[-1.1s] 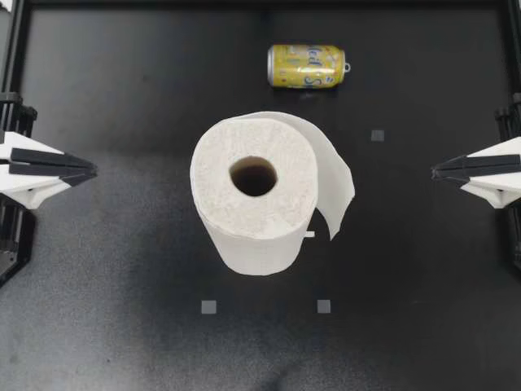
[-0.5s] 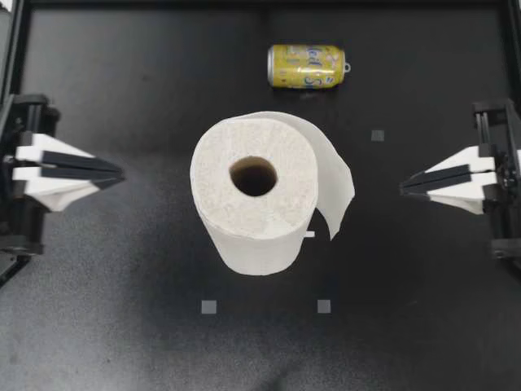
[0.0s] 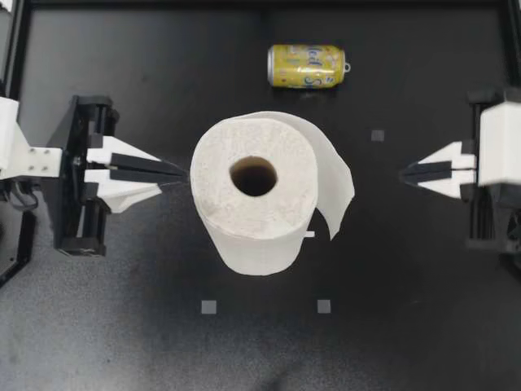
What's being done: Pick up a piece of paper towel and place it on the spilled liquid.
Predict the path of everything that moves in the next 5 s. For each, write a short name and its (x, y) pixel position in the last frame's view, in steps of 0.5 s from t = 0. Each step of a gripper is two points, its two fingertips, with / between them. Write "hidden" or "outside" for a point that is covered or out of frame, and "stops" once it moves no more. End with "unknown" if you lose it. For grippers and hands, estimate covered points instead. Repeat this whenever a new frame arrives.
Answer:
white paper towel sheet: (321, 173) (321, 173) (321, 173) (318, 173) (316, 174) (318, 174) (319, 174) (342, 153) (387, 148) (394, 122) (391, 101)
left gripper: (190, 173)/(190, 179) (205, 174)/(205, 180) (220, 174)/(220, 181) (221, 175)/(221, 182) (222, 176)/(222, 182) (223, 175)/(223, 182) (225, 175)/(225, 182) (225, 173)/(225, 181) (224, 173)/(224, 181) (220, 171)/(220, 178) (211, 167)/(211, 174)
right gripper: (400, 171)/(400, 177) (385, 198)/(383, 204) (370, 226)/(366, 231) (363, 195)/(341, 213) (356, 175)/(328, 197) (348, 171)/(332, 185) (339, 166)/(335, 173) (378, 157)/(374, 160) (448, 121)/(443, 123) (448, 89)/(443, 92) (436, 57)/(432, 60)

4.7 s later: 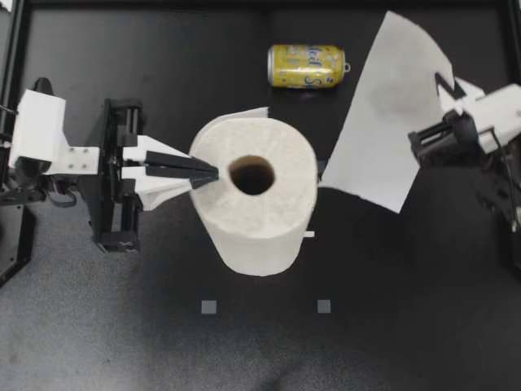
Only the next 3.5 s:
white paper towel sheet: (390, 112) (391, 93) (387, 95) (382, 91) (381, 95) (380, 101) stops
left gripper: (218, 169)/(218, 177) (206, 165)/(206, 172) (197, 162)/(197, 170) (192, 162)/(192, 169) (189, 161)/(189, 168) (185, 160)/(185, 167) (177, 161)/(177, 168) (168, 161)/(168, 169)
right gripper: (440, 72)/(436, 75) (434, 47)/(429, 51) (416, 48)/(412, 51) (407, 49)/(403, 52) (413, 43)/(399, 51) (414, 44)/(392, 57) (382, 82)/(370, 95) (350, 119)/(348, 133)

